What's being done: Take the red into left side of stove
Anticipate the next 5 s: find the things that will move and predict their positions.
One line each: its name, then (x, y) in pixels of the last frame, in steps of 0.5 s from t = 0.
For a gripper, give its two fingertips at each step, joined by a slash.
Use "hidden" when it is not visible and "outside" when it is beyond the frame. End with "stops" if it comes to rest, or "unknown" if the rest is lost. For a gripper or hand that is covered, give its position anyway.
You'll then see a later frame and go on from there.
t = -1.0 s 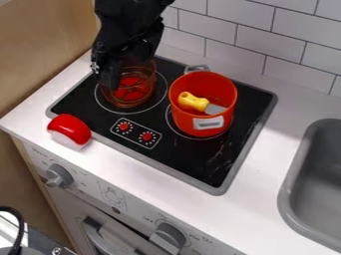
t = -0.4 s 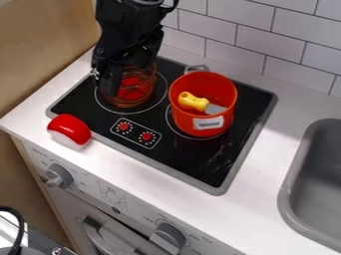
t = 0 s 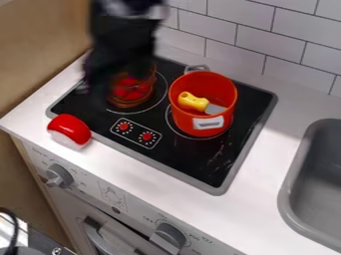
red and white toy sushi: (69, 132) (69, 132) (69, 132) (69, 132) (69, 132) (69, 132) (67, 130) (64, 127) (62, 101) (66, 74) (70, 58)
black robot gripper: (100, 109)/(141, 78) (85, 118)/(124, 83) (70, 126)/(108, 89) (58, 135)/(94, 95) (58, 140)/(93, 100) (56, 152)/(88, 113) (59, 151)/(83, 117) (63, 145)/(77, 118) (60, 120)/(75, 93) (64, 92)/(82, 67) (68, 76)/(86, 52)

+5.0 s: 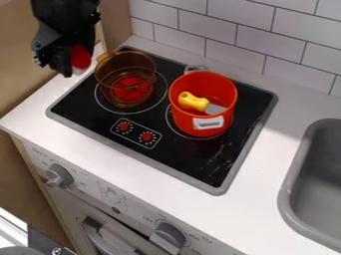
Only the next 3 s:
red and white toy sushi: (70, 58) (82, 48) (98, 42) (112, 53) (122, 72) (126, 80) (126, 80)
black robot gripper: (68, 76)/(86, 52) (81, 65)/(98, 42) (99, 57)/(113, 35) (109, 58)/(124, 36) (110, 62)/(130, 39) (108, 68)/(130, 42) (106, 77)/(129, 50)

